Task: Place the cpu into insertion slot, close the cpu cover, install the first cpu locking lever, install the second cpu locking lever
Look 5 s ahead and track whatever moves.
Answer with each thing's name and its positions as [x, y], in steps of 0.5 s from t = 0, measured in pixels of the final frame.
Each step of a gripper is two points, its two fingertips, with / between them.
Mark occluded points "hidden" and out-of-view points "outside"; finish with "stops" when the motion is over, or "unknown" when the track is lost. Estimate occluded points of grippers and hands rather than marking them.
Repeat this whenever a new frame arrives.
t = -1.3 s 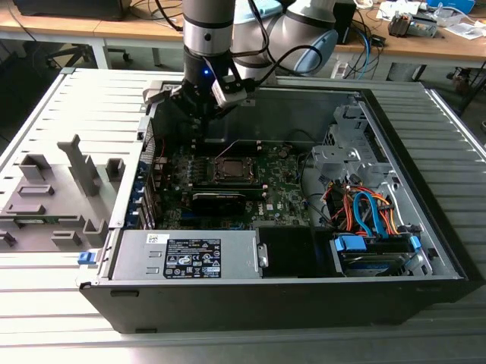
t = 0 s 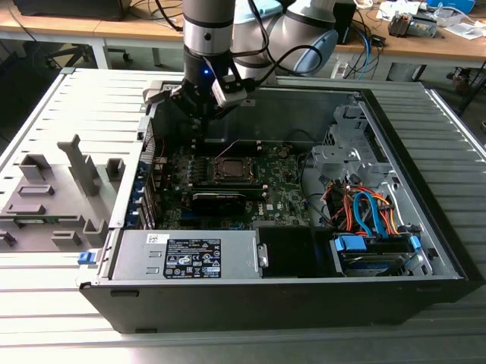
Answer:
gripper: [205, 133]/[204, 133] [205, 135]/[205, 135] [206, 136]/[205, 136] [207, 139]/[206, 139] [210, 140]/[209, 140] [211, 140]/[210, 140] [211, 140]/[211, 140] [212, 141]/[211, 141] [213, 142]/[212, 142] [213, 143]/[213, 143] [219, 143]/[218, 143]

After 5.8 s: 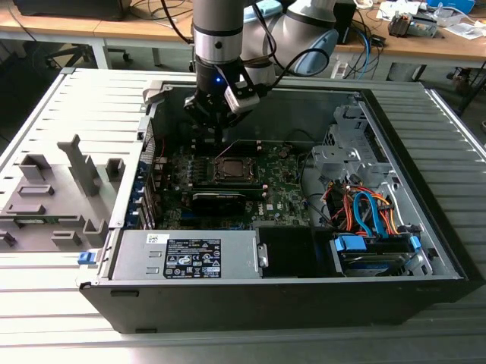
gripper: [218, 142]/[218, 142] [219, 142]/[218, 142] [219, 143]/[219, 143] [219, 144]/[219, 144] [220, 146]/[219, 146] [220, 148]/[220, 148] [221, 149]/[221, 149] [221, 148]/[221, 148] [222, 149]/[221, 149] [222, 150]/[222, 150] [225, 152]/[225, 152]

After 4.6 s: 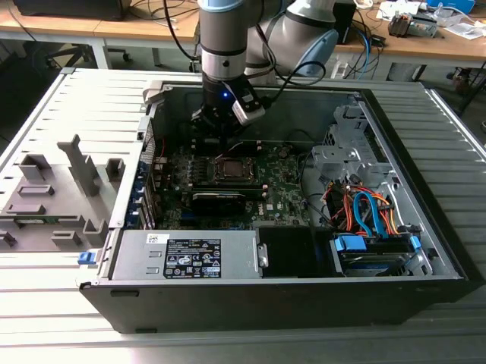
gripper: [223, 151]/[222, 151] [226, 152]/[226, 152] [229, 154]/[229, 154] [232, 154]/[232, 154] [235, 155]/[235, 155] [237, 156]/[237, 156] [238, 156]/[238, 156] [239, 157]/[238, 157] [239, 158]/[239, 158] [241, 158]/[241, 158] [244, 159]/[243, 159]

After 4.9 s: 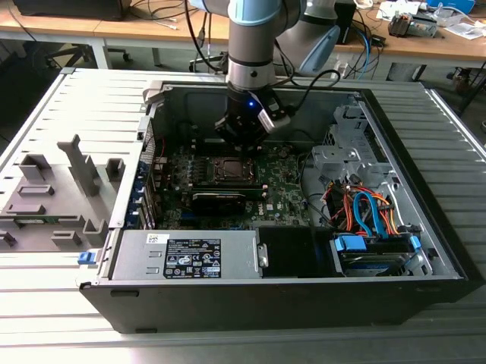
gripper: [243, 159]/[243, 159] [244, 159]/[244, 159] [244, 158]/[244, 158] [244, 155]/[243, 155] [244, 151]/[244, 151] [244, 147]/[244, 147] [245, 150]/[244, 150] [245, 156]/[245, 156] [245, 160]/[245, 160] stops

